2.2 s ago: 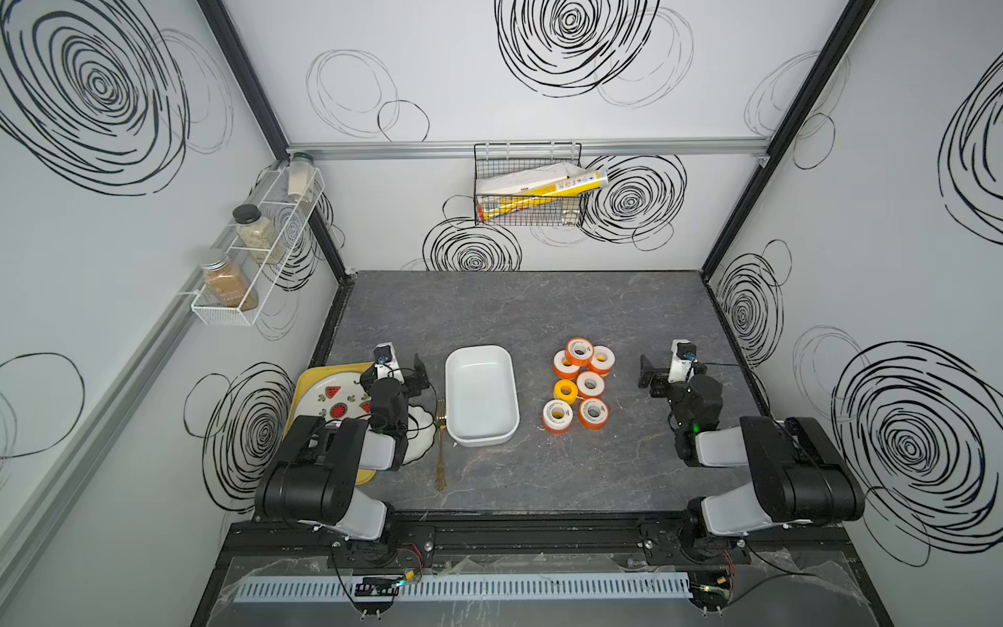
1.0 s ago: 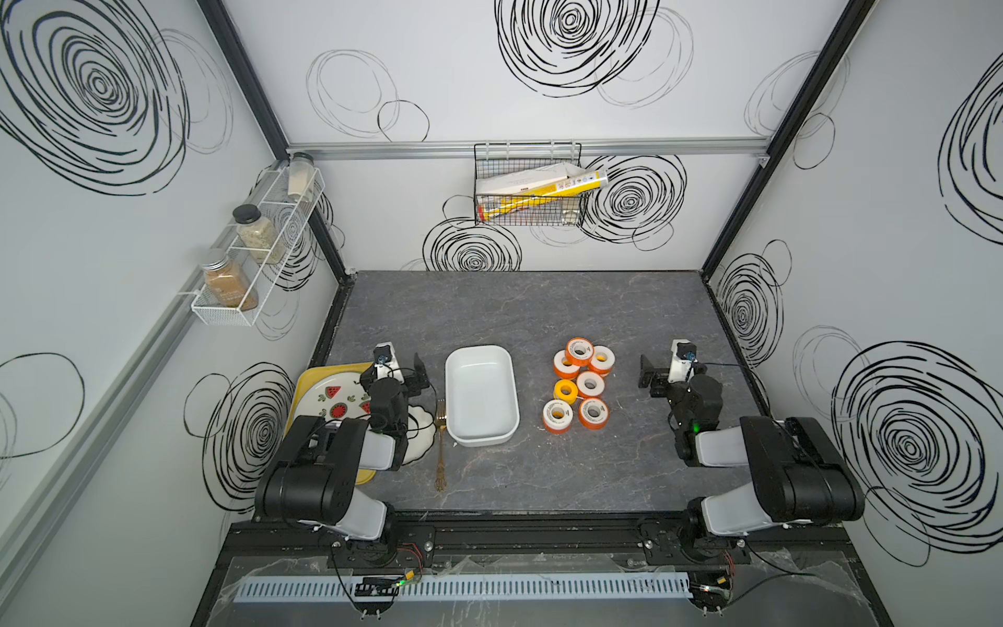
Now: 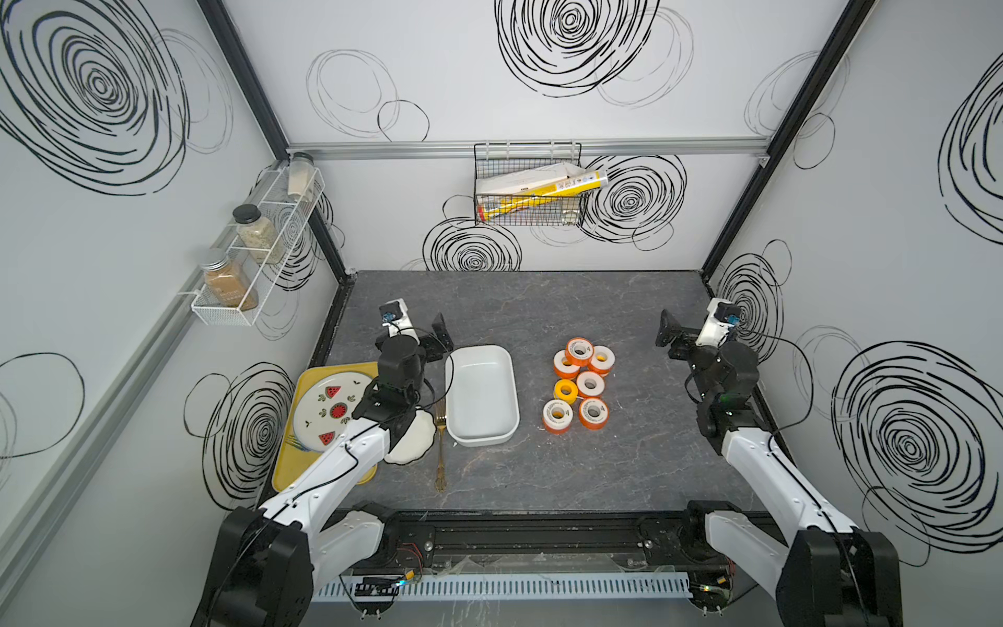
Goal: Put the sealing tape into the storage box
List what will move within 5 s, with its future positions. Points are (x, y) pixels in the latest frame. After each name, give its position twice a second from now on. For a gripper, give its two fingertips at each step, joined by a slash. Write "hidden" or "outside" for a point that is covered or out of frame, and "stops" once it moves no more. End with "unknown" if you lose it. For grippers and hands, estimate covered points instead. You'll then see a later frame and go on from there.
orange and white sealing tape roll: (580, 351) (580, 351) (580, 351) (580, 351) (580, 351) (580, 351) (581, 353) (582, 353) hidden hidden (489, 376)
robot's left gripper: (401, 326)/(441, 316) (378, 333)/(418, 317) (372, 359)/(412, 348) (377, 361)/(416, 350) stops
robot's right gripper: (665, 311)/(706, 317) (692, 330)/(722, 348) (675, 342)/(704, 358) (652, 317)/(679, 331) (604, 336)/(636, 345) (567, 336)/(601, 338) (564, 346)/(595, 345) (567, 350)/(592, 347) (553, 343)/(578, 340) (472, 371)/(495, 361) (474, 373)/(497, 362)

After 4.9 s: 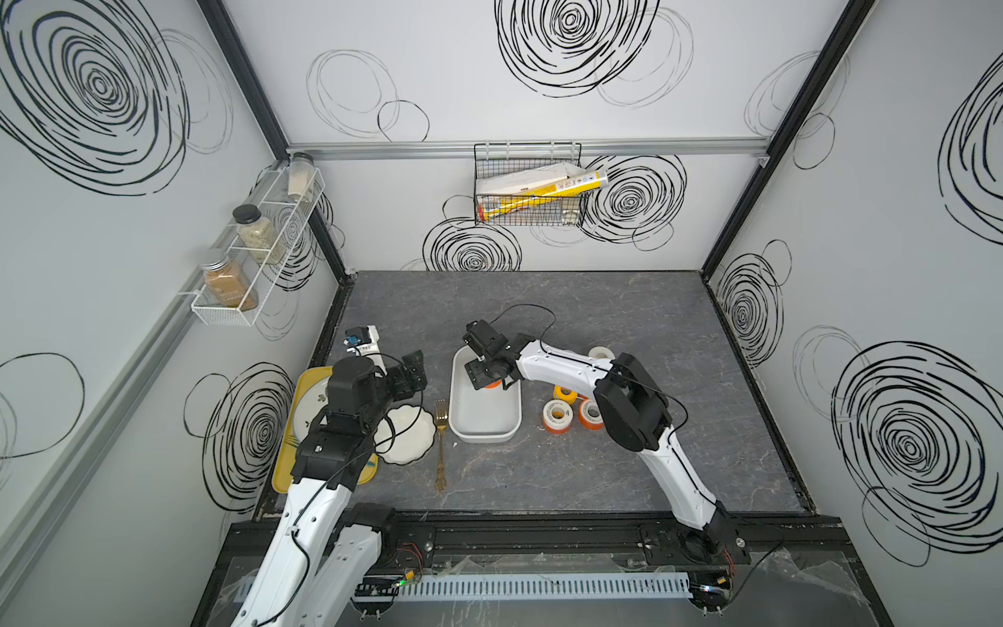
robot's left gripper: (383, 363)/(421, 353) (384, 363)/(422, 354) (384, 364)/(422, 354) (385, 363)/(422, 354) (385, 363)/(422, 354) (385, 363)/(422, 354) (386, 364)/(422, 355) (386, 364)/(423, 355) (388, 364)/(425, 356) (447, 368)/(479, 367) (525, 340)/(562, 348)
robot's right gripper: (474, 374)/(496, 362) (472, 373)/(498, 358) (476, 371)/(499, 357) (472, 374)/(475, 372) (477, 382)/(480, 380) (482, 376)/(486, 373) (485, 371)/(493, 366) (561, 369)/(582, 362) (624, 386)/(655, 392) (640, 387)/(671, 400) (639, 388)/(671, 401)

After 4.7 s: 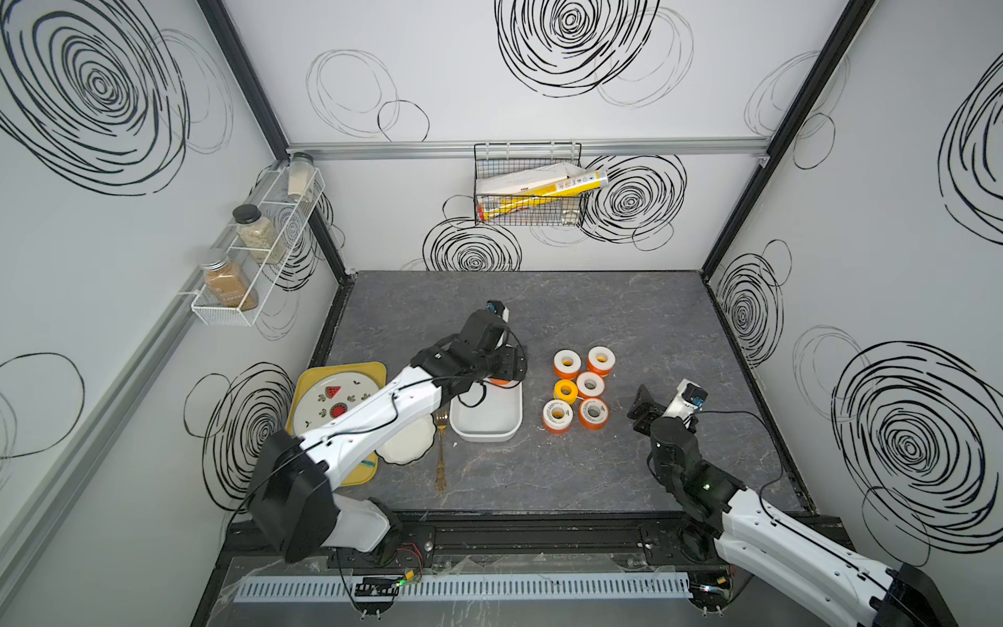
orange and white sealing tape roll: (566, 364) (566, 364) (566, 364) (566, 364) (564, 363) hidden hidden hidden (476, 395) stops
robot's left gripper: (492, 353)/(528, 358) (539, 344)/(574, 354) (553, 350)/(587, 362) (554, 357)/(583, 368) (555, 356)/(580, 365) (543, 337)/(569, 346) (477, 363)/(505, 368) (467, 376)/(494, 379) (463, 379)/(494, 382) (475, 374)/(486, 375) (478, 384)/(482, 385)

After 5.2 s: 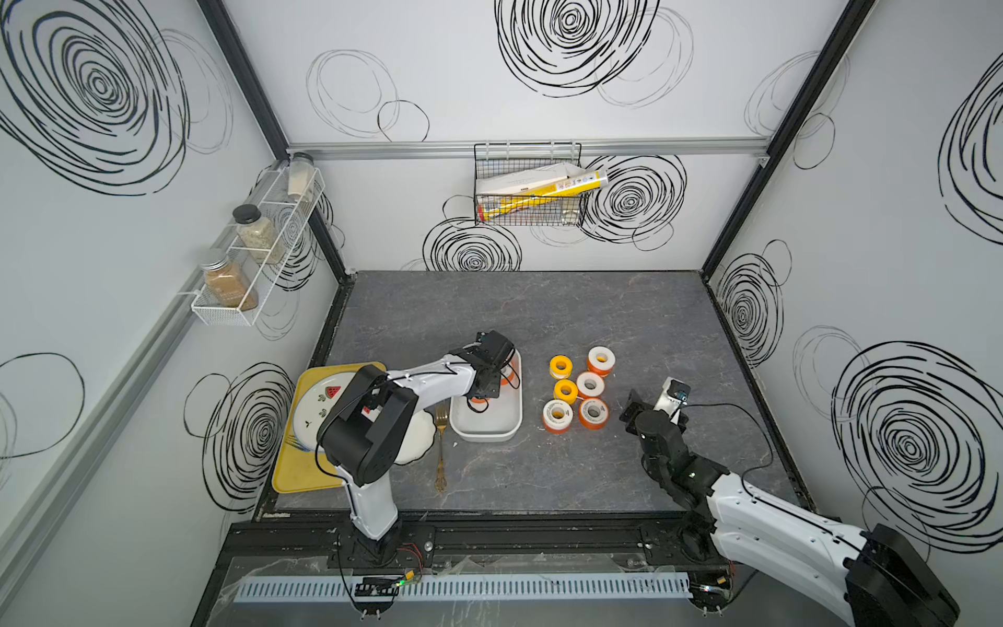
robot's left gripper: (476, 385)/(481, 386) (477, 367)/(482, 368) (497, 366)/(506, 367) (439, 369)/(470, 370) (416, 376)/(452, 374) (420, 377)/(455, 376) (420, 377)/(455, 377) (422, 379)/(457, 379) (422, 379)/(457, 379) (416, 378)/(451, 376) (411, 376)/(447, 374)
robot's right gripper: (632, 391)/(664, 403) (632, 391)/(664, 403) (631, 391)/(663, 403) (607, 365)/(648, 374) (588, 347)/(626, 349) (587, 358)/(623, 360) (587, 361)/(616, 362) (589, 361)/(614, 361) (589, 344)/(616, 345) (523, 377)/(547, 368) (480, 407)/(503, 391)

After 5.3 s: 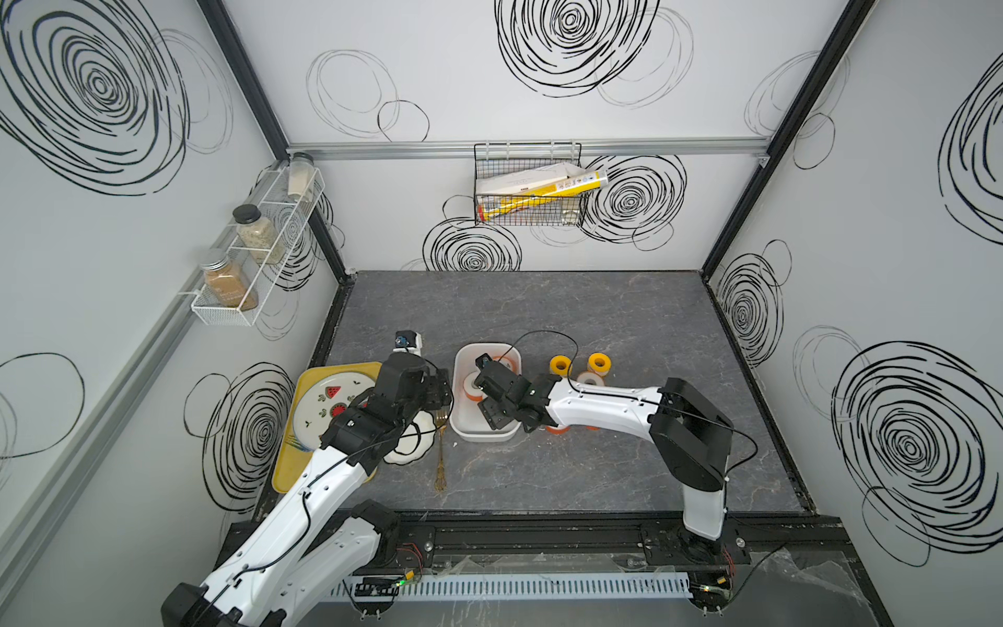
robot's left gripper: (411, 376)/(447, 373) (411, 376)/(447, 374) (420, 377)/(447, 376) (462, 396)/(476, 397) (472, 408)/(485, 409) (473, 416)/(484, 417) (477, 423)/(488, 424) (483, 415)/(494, 416) (481, 403)/(497, 404) (433, 382)/(459, 380) (424, 381)/(455, 379)
robot's right gripper: (486, 408)/(509, 392) (484, 406)/(513, 387) (499, 386)/(529, 369) (580, 393)/(611, 388) (595, 389)/(627, 390) (596, 392)/(629, 393) (596, 393)/(630, 394) (596, 395)/(629, 395) (594, 395)/(629, 395) (556, 392)/(593, 383) (540, 419)/(574, 402)

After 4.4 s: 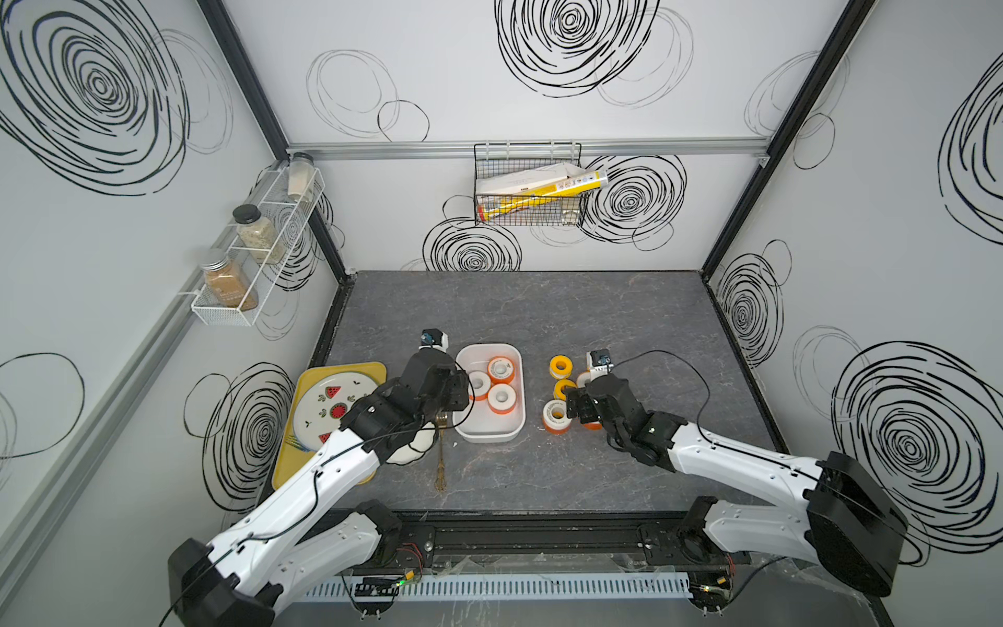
orange and white sealing tape roll: (558, 415) (558, 415) (558, 415) (558, 415) (558, 408) (526, 401) (500, 395) (478, 415) stops
robot's left gripper: (444, 379)/(468, 378) (425, 381)/(455, 379) (424, 382)/(454, 379) (422, 381)/(452, 379) (422, 382)/(453, 379) (418, 381)/(449, 377) (407, 378)/(439, 373) (407, 378)/(439, 372) (406, 378)/(439, 373) (414, 379)/(440, 375) (458, 399)/(473, 399)
robot's right gripper: (565, 388)/(602, 382) (540, 415)/(575, 399) (540, 424)/(572, 407) (543, 423)/(568, 410) (543, 415)/(568, 403) (526, 394)/(551, 382) (478, 407)/(501, 392) (464, 417)/(487, 400) (461, 418)/(489, 398) (487, 399)/(515, 381) (565, 403)/(594, 394)

